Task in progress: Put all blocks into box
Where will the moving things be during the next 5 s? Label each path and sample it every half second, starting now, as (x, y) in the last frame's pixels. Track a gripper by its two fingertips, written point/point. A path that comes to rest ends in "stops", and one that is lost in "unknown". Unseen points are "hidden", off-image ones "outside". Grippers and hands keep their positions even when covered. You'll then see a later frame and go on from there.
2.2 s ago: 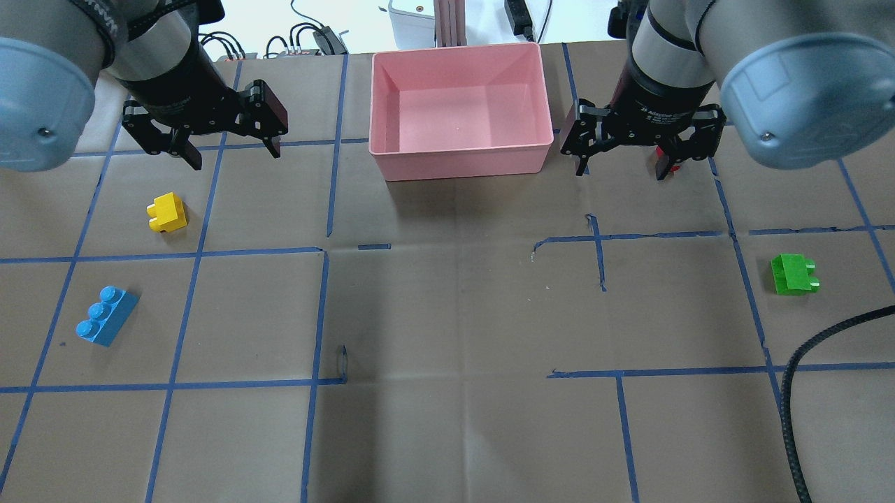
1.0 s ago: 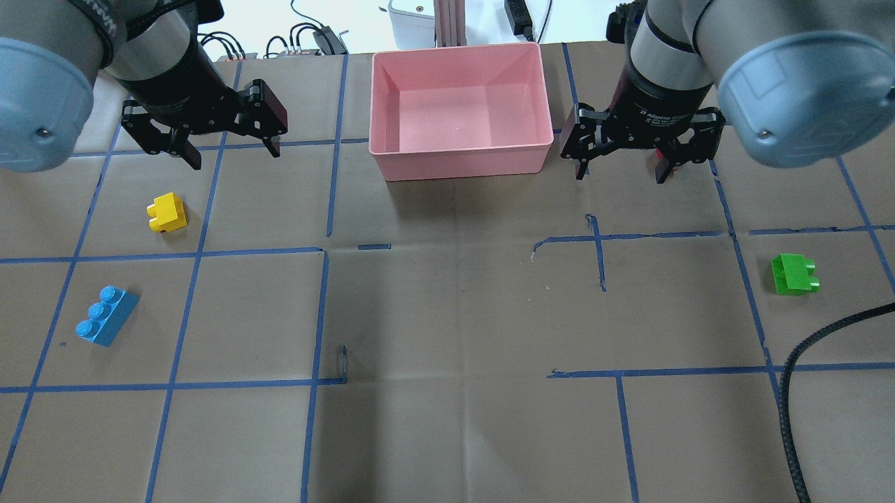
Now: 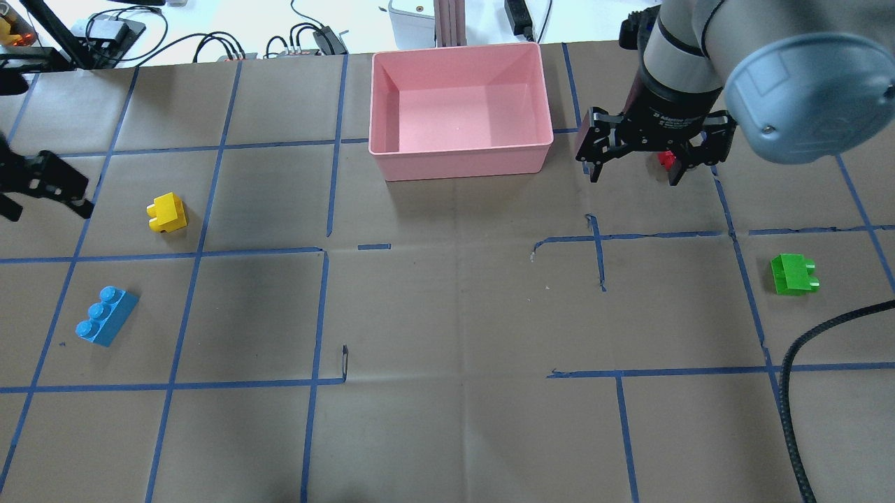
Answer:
blue three-stud block: (106, 316) (106, 316) (106, 316) (106, 316) (106, 316) (106, 316) (106, 315) (105, 314) (80, 293) (117, 208) (154, 122)
green block: (794, 274) (794, 274) (794, 274) (794, 274) (794, 274) (794, 274) (794, 274) (794, 274) (794, 274) (803, 246) (812, 218)
robot's left gripper: (26, 217)/(92, 214) outside/(0, 259) outside/(25, 268) (36, 271)/(82, 282) (80, 285)/(121, 299) (98, 293)/(137, 308) (110, 301)/(136, 312) (113, 303)/(128, 309) (78, 271)/(95, 276) (44, 174)/(65, 174) (111, 102)/(134, 100)
robot's right gripper: (593, 179)/(664, 182) (694, 186)/(762, 180) (791, 230)/(850, 226) (795, 266)/(851, 263) (792, 275)/(846, 274) (790, 273)/(842, 272) (783, 271)/(834, 271) (777, 274)/(827, 273) (777, 277)/(817, 277) (792, 268)/(827, 266) (807, 232)/(844, 228)

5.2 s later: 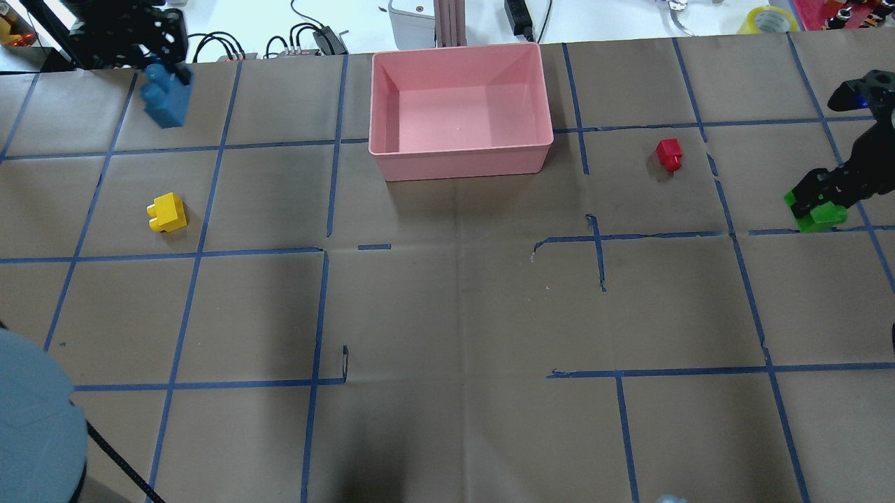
blue three-stud block: (166, 94) (291, 67) (385, 72) (410, 96) (417, 133) stops
green block: (815, 208) (744, 164) (651, 113) (590, 82) (537, 59) (490, 56) (468, 72) (485, 105) stops
robot's left gripper: (164, 83)/(187, 80) (318, 44)/(340, 39) (373, 58)/(392, 53) (401, 91)/(418, 88) (381, 73)/(419, 65) (295, 37)/(349, 26) (205, 45)/(260, 37) (116, 79)/(171, 65) (74, 119)/(129, 100) (84, 169)/(136, 148) (120, 204)/(167, 184)
robot's right gripper: (798, 216)/(836, 211) (715, 173)/(748, 164) (641, 120)/(669, 109) (573, 88)/(596, 80) (528, 69)/(552, 61) (484, 57)/(509, 51) (442, 55)/(475, 46) (444, 59)/(482, 47) (557, 78)/(601, 60) (665, 130)/(711, 113) (666, 153)/(711, 146)

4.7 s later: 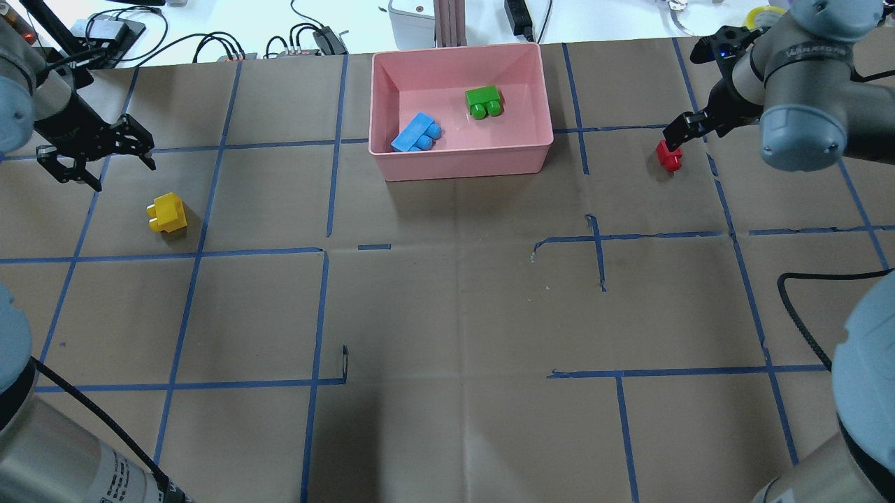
small red block: (668, 154) (668, 154) (670, 155) (674, 152) (681, 147) (645, 129) (544, 98) (505, 101) (475, 112) (463, 138) (463, 138)
yellow block: (166, 212) (166, 212) (166, 212) (166, 212) (166, 212) (168, 212) (161, 204) (111, 141) (95, 92) (144, 71) (274, 66)
robot's left gripper: (99, 186)/(149, 165) (126, 207)/(171, 187) (141, 214)/(184, 196) (145, 219)/(188, 200) (150, 218)/(185, 204) (154, 217)/(182, 205) (139, 201)/(168, 189) (81, 141)/(114, 131) (69, 88)/(106, 81) (148, 66)/(184, 63) (267, 63)/(300, 64)
robot's right gripper: (670, 143)/(716, 129) (662, 155)/(705, 149) (653, 154)/(691, 149) (661, 154)/(678, 151) (669, 145)/(687, 143) (610, 125)/(628, 125) (521, 90)/(538, 91) (483, 77)/(501, 77) (471, 79)/(515, 80) (484, 76)/(529, 76) (579, 97)/(629, 90)

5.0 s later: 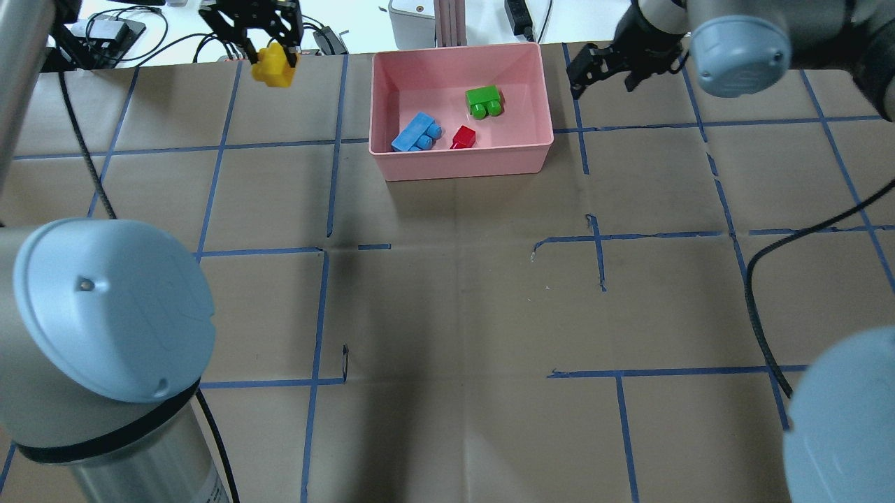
yellow block: (274, 66) (365, 81) (396, 94) (419, 108) (425, 120) (432, 133) (436, 141) stops
robot's left gripper: (267, 63)/(300, 64) (367, 79)/(399, 80) (399, 93)/(429, 93) (400, 97)/(432, 98) (368, 74)/(419, 76) (270, 78)/(329, 82) (212, 151)/(279, 155) (213, 168)/(281, 172) (218, 159)/(286, 162) stops
robot's right gripper: (579, 97)/(629, 90) (647, 157)/(713, 147) (585, 205)/(659, 195) (571, 236)/(645, 227) (573, 241)/(647, 232) (578, 236)/(652, 229) (610, 222)/(683, 217) (613, 217)/(686, 212) (615, 207)/(688, 202) stops

